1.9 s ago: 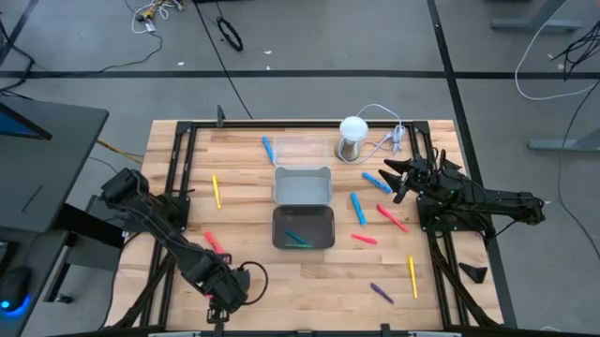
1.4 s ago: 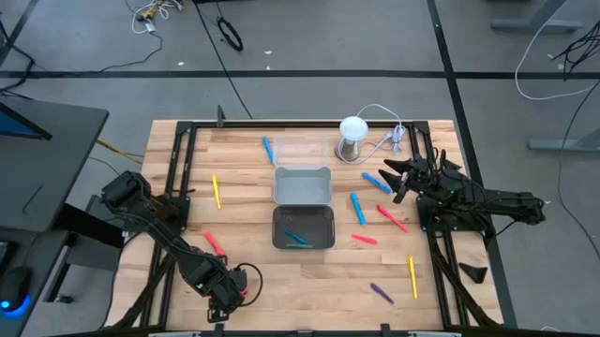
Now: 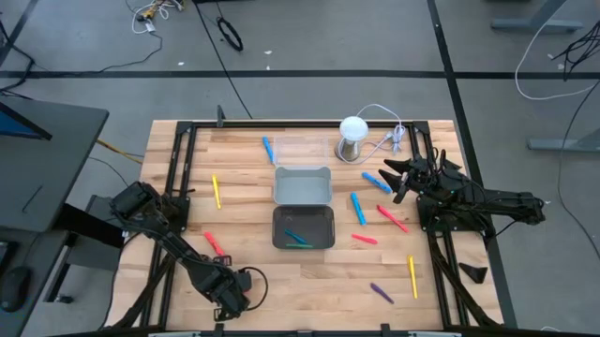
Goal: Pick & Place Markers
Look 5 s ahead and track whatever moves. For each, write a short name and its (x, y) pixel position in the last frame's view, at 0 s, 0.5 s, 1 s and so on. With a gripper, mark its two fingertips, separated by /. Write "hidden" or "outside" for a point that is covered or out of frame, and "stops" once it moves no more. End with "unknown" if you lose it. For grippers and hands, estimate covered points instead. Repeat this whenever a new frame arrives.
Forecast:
pink marker: (226, 294) (226, 294) hidden hidden (227, 278) (232, 267) (244, 247) (260, 228) (278, 209) (293, 193) (299, 186)
robot's left gripper: (230, 292)/(230, 294) (229, 291)/(229, 293) (223, 289)/(223, 291) (222, 286)/(222, 288) (225, 284)/(224, 286) (234, 270)/(234, 271) (247, 245)/(247, 246) (261, 227)/(261, 228) (277, 210)/(277, 211) (292, 191)/(292, 192) (298, 185)/(298, 186)

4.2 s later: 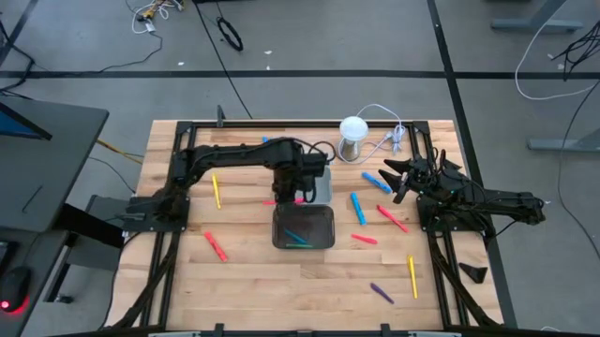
pink marker: (285, 201) (298, 187) (299, 185) (301, 188) (303, 193) (302, 198) stops
robot's left gripper: (283, 201)/(283, 202) (298, 187)/(298, 188) (298, 185)/(298, 186) (301, 188)/(301, 189) (303, 193)/(303, 194) (303, 191)/(303, 196) (303, 190)/(303, 196) (302, 180)/(304, 185) (293, 171)/(297, 175) (289, 169)/(295, 171) (282, 169)/(288, 170)

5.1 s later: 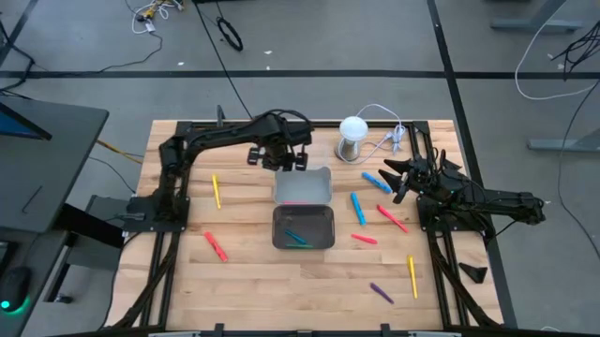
yellow marker: (217, 191) (217, 191) (217, 191) (217, 191) (217, 191) (217, 191) (217, 191) (218, 190) (223, 189) (229, 187) (234, 186)
robot's left gripper: (277, 170)/(284, 170) (254, 178)/(261, 178) (235, 187)/(242, 186) (214, 197)/(220, 195) (212, 197)/(218, 195) (214, 199)/(220, 198) (215, 198)/(221, 196) (218, 197)/(223, 196) (222, 197)/(223, 196) (228, 192)/(229, 192) (231, 190)/(232, 191)

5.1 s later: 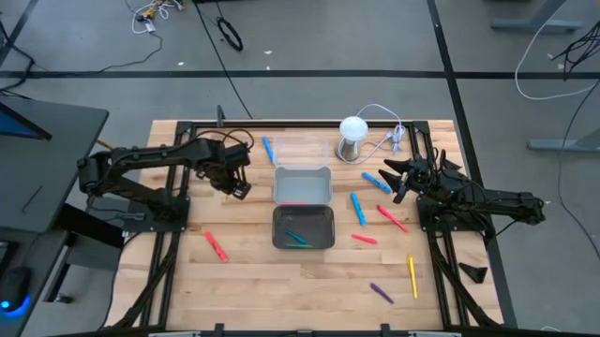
yellow marker: (235, 185) (241, 189) (248, 189) (269, 184) (290, 180) (297, 179) (303, 185) (305, 191) stops
robot's left gripper: (231, 191)/(232, 192) (235, 193)/(235, 194) (235, 195)/(236, 196) (263, 185)/(263, 186) (287, 179)/(287, 180) (294, 179)/(294, 180) (297, 185)/(297, 186) (299, 193)/(299, 193) (299, 192)/(300, 194) (299, 191)/(300, 195) (300, 179)/(301, 183)

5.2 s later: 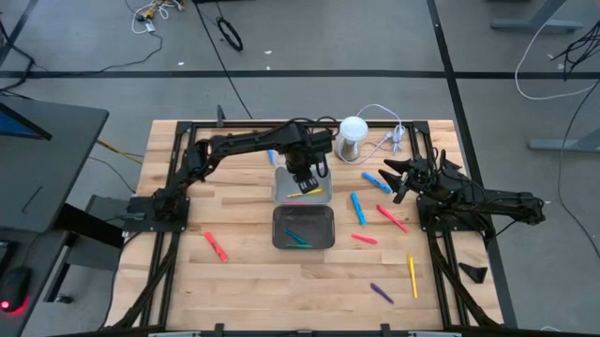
thick red marker: (216, 246) (216, 246) (216, 246) (216, 246) (216, 246) (216, 246) (216, 246) (216, 246) hidden hidden (235, 226)
robot's left gripper: (300, 176)/(302, 180) (296, 175)/(300, 177) (287, 173)/(296, 177) (271, 191)/(282, 193) (253, 216)/(264, 215) (230, 237)/(241, 234) (220, 250)/(230, 246) (217, 255)/(228, 251) (216, 255)/(226, 251) (226, 254)/(229, 254) (233, 241)/(237, 241)

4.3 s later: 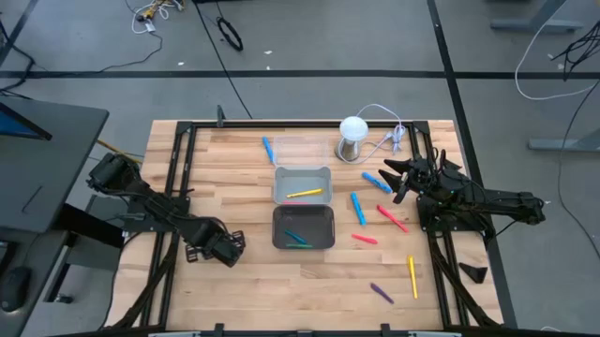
thick red marker: hidden hidden (238, 226) (251, 227) (249, 228) (252, 216) (268, 193) (288, 165) (297, 151) (297, 154) (298, 156)
robot's left gripper: (222, 254)/(228, 252) (231, 249)/(234, 248) (242, 229)/(246, 229) (250, 227)/(251, 231) (241, 231)/(240, 235) (240, 218)/(240, 222) (258, 192)/(258, 195) (280, 166)/(280, 169) (291, 148)/(291, 151) (291, 151)/(291, 154) (290, 158)/(291, 161)

